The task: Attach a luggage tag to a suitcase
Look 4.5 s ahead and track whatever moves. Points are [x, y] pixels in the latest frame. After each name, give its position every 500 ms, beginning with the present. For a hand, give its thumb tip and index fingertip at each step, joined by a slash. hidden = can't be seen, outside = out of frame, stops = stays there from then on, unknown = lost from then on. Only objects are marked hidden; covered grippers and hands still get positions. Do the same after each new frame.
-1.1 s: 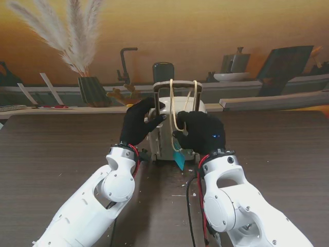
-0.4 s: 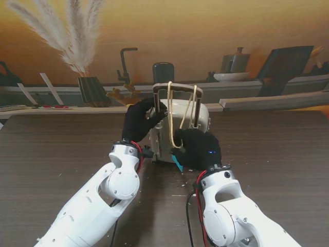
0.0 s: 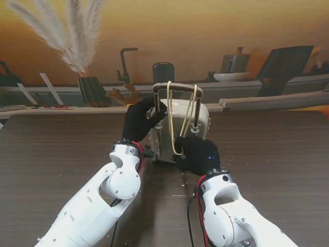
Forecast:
teal luggage tag with cord loop: [181, 150] [180, 135] [181, 123] [182, 115] stops
left hand: [167, 112]/[166, 107] [168, 112]/[166, 107] [168, 112]/[166, 107] [168, 112]/[166, 107] [168, 113]/[165, 106] [167, 114]/[161, 102] [165, 119]/[150, 100] [152, 142]/[139, 119] [143, 165]/[132, 139] [144, 175]/[135, 151]
right hand: [173, 157]/[177, 151] [173, 170]/[176, 163] [175, 177]/[176, 170] [176, 181]/[178, 174] [176, 181]/[179, 170] [173, 178]/[178, 162] [178, 171]/[184, 153] [197, 165]/[202, 146] [213, 164]/[217, 145] [216, 170]/[219, 151]

